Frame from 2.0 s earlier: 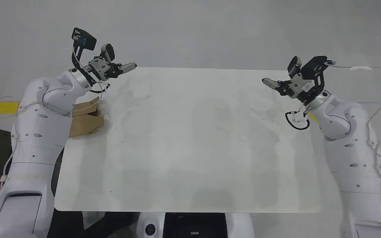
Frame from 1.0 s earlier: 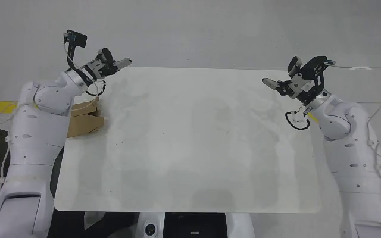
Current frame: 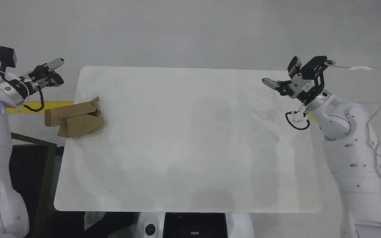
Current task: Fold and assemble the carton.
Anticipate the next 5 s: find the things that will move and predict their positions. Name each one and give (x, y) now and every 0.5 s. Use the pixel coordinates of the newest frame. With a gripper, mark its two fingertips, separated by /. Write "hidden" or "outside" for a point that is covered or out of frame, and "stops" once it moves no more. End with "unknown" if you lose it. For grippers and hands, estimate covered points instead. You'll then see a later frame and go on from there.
brown cardboard carton: (76, 117) (76, 117) (76, 117) (76, 117) (78, 117) (85, 104) (105, 89) (137, 81) (168, 86) (180, 102) (183, 110)
robot's left gripper: (59, 77)/(61, 59) (32, 91)/(34, 68) (26, 111)/(43, 89) (40, 123)/(55, 102) (50, 115)/(56, 106) (52, 94)/(52, 93) (74, 71)/(74, 71) (111, 55)/(111, 55) (153, 59)/(153, 58) (168, 80)/(168, 80) (174, 90)/(174, 90)

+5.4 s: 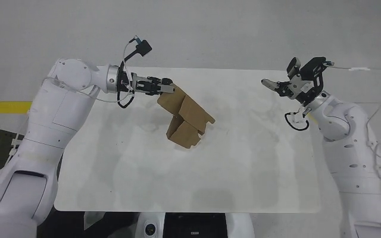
brown cardboard carton: (185, 116) (188, 131) (191, 137) (195, 141) (198, 145) (198, 145) (198, 136) (200, 119) (204, 99) (207, 93) (206, 93)
robot's left gripper: (175, 90)/(175, 90) (180, 105)/(180, 105) (186, 112)/(186, 112) (189, 114)/(189, 114) (191, 116)/(191, 116) (191, 117)/(191, 117) (191, 108)/(191, 121) (177, 93)/(175, 110) (178, 100)/(178, 118) (185, 105)/(186, 121) (189, 113)/(189, 113)
robot's right gripper: (261, 82)/(288, 60) (244, 102)/(253, 77) (218, 129)/(217, 101) (209, 145)/(203, 116) (200, 142)/(197, 130) (197, 139)/(197, 138) (197, 136)/(197, 136) (205, 107)/(204, 107) (213, 89)/(213, 88) (216, 83)/(216, 83) (217, 83)/(217, 83)

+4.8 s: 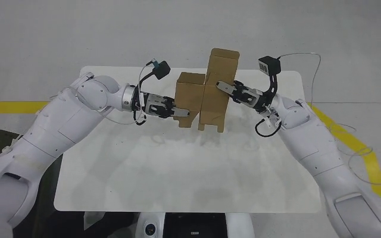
brown cardboard carton: (208, 92) (204, 96) (191, 122) (195, 136) (197, 136) (201, 121) (206, 101) (205, 100) (204, 98) stops
robot's left gripper: (189, 112)/(189, 114) (185, 114)/(185, 114) (173, 133)/(173, 133) (175, 146)/(175, 146) (175, 146)/(175, 146) (173, 117)/(177, 126) (174, 102)/(172, 109) (177, 106)/(174, 113) (176, 101)/(171, 107) (173, 98)/(169, 100) (174, 98)/(173, 99)
robot's right gripper: (217, 83)/(217, 83) (227, 90)/(221, 79) (225, 120)/(221, 105) (218, 133)/(214, 120) (211, 131)/(211, 131) (218, 113)/(218, 113) (223, 98)/(223, 97) (222, 94)/(222, 94) (218, 95)/(218, 95) stops

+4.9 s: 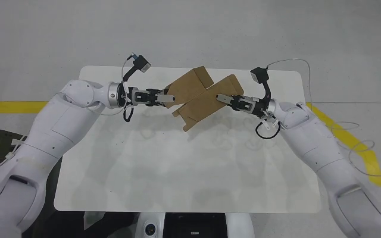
brown cardboard carton: (202, 96) (202, 96) (200, 97) (192, 101) (190, 116) (193, 119) (196, 123) (198, 123) (202, 124) (203, 122) (204, 118)
robot's left gripper: (174, 99)/(173, 99) (175, 98)/(175, 98) (175, 97)/(175, 97) (176, 101)/(176, 101) (180, 116)/(180, 116) (184, 122)/(184, 122) (185, 124)/(185, 124) (183, 125)/(183, 125) (183, 126)/(183, 126) (183, 126)/(183, 126) (183, 118)/(182, 126)
robot's right gripper: (216, 96)/(216, 96) (216, 96)/(216, 96) (216, 96)/(216, 96) (238, 98)/(236, 88) (217, 123)/(211, 108) (212, 122)/(209, 112) (208, 121)/(206, 114) (203, 122)/(201, 115) (198, 124)/(197, 120) (196, 123)/(196, 122) (197, 116)/(197, 116)

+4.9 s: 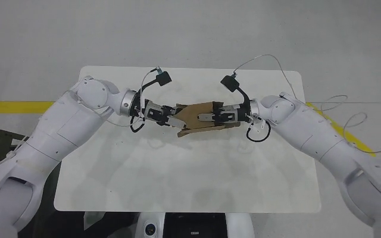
brown cardboard carton: (204, 118) (204, 115) (204, 111) (205, 110) (203, 115) (201, 119) (202, 117) (202, 110) (202, 102) (202, 97) (205, 97)
robot's left gripper: (182, 118)/(184, 126) (184, 120)/(180, 128) (185, 120)/(182, 128) (187, 119)/(185, 128) (181, 115)/(180, 121) (178, 112)/(177, 119) (180, 114)/(178, 121) (183, 119)/(182, 127) (187, 125)/(187, 133) (187, 121)/(186, 129) (185, 119)/(184, 126)
robot's right gripper: (197, 117)/(197, 117) (197, 113)/(196, 113) (193, 113)/(193, 112) (191, 113)/(191, 113) (196, 113)/(196, 113) (191, 125)/(191, 125) (197, 114)/(197, 114) (200, 106)/(200, 106) (200, 100)/(199, 100) (194, 103)/(194, 103) (198, 99)/(198, 99)

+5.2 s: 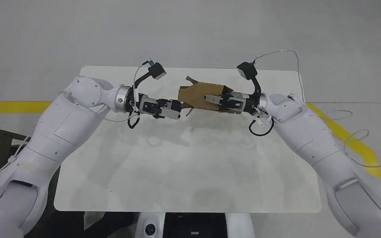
brown cardboard carton: (206, 98) (209, 104) (205, 111) (200, 113) (198, 116) (195, 118) (200, 108) (205, 99) (202, 103) (199, 108) (196, 111)
robot's left gripper: (180, 110)/(178, 117) (161, 101)/(166, 109) (166, 103)/(176, 113) (170, 105)/(179, 115) (171, 104)/(180, 115) (170, 103)/(177, 112) (168, 104)/(175, 113) (172, 109)/(180, 119) (171, 107)/(178, 116) (173, 110)/(180, 120) (174, 111)/(181, 121)
robot's right gripper: (204, 97)/(204, 97) (210, 105)/(210, 105) (205, 112)/(205, 112) (200, 115)/(200, 114) (192, 122)/(192, 122) (191, 123)/(190, 123) (202, 103)/(202, 103) (202, 101)/(202, 101) (194, 110)/(194, 110) (190, 115)/(190, 114) (191, 115)/(191, 115)

